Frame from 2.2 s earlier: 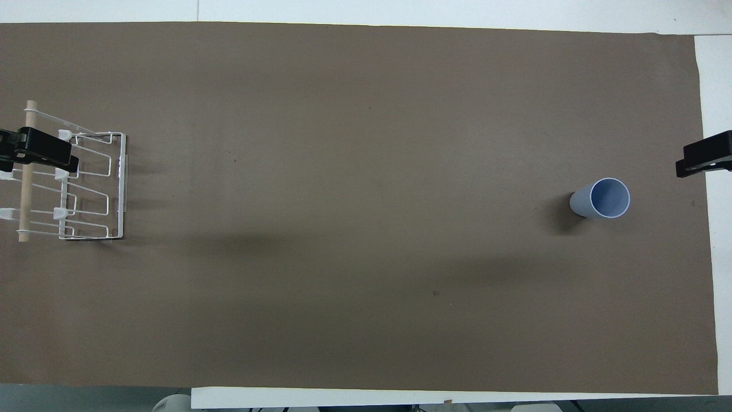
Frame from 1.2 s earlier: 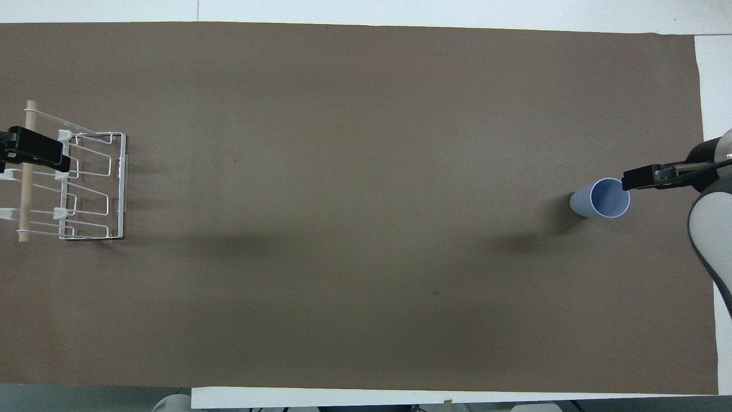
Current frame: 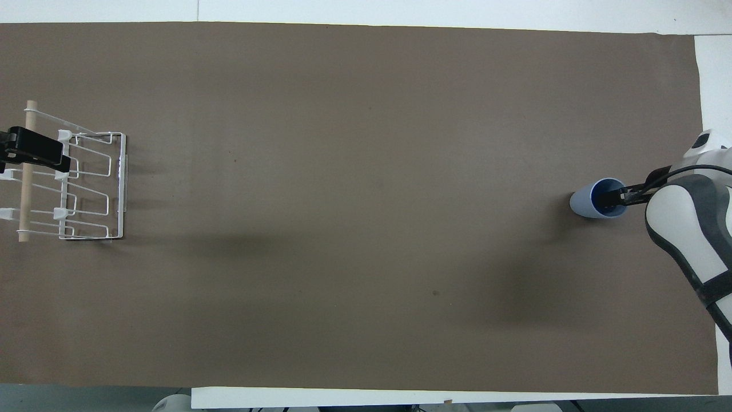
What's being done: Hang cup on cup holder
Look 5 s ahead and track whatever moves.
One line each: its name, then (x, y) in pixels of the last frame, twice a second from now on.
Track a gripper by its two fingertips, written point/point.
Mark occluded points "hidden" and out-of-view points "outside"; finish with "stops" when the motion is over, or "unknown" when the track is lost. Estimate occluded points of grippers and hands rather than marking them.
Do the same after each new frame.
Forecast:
blue plastic cup: (598, 199) (596, 202) (454, 183) (283, 168) (259, 184) (262, 182) (265, 183) (232, 184) (200, 183) (200, 183) (206, 175)
robot's left gripper: (60, 164)/outside (60, 164)/outside (60, 164)/outside (124, 153)/(78, 192) (193, 144)/(179, 202) (257, 155)/(248, 211) (278, 158)/(272, 204) (235, 167)/(227, 209) (212, 164)/(206, 206) (212, 164)/(206, 206) (197, 163)/(190, 206)
robot's right gripper: (629, 197)/(595, 201) (609, 201)/(607, 201) (505, 168)/(504, 168) (306, 178)/(305, 177) (284, 195)/(282, 194) (285, 193)/(284, 192) (290, 193)/(287, 190) (409, 150)/(379, 128) (666, 160)/(622, 138) outside/(697, 173) outside/(678, 175)

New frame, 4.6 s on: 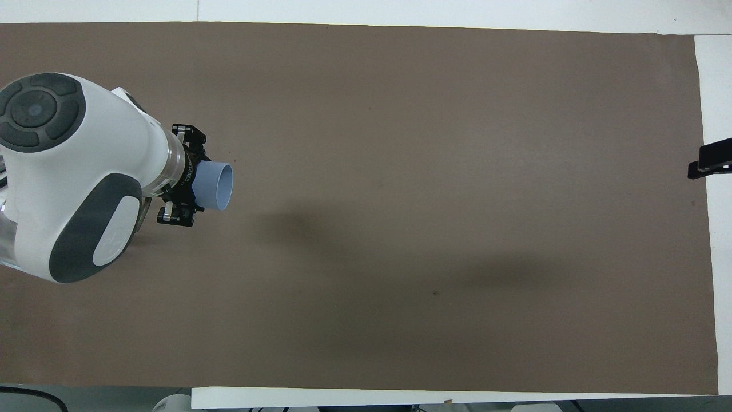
blue plastic cup: (200, 183) (208, 172) hidden (63, 121) (40, 118) (51, 129) hidden hidden (88, 140) stops
robot's left gripper: (205, 162)/(199, 205) (206, 154)/(198, 196) (181, 139)/(172, 179) (77, 107)/(66, 151) (39, 99)/(32, 141) (44, 111)/(37, 151) (59, 88)/(52, 134) (44, 83)/(36, 132) (25, 100)/outside (25, 128)/outside (49, 173)/outside
robot's right gripper: outside/(690, 173) outside/(680, 176) stops

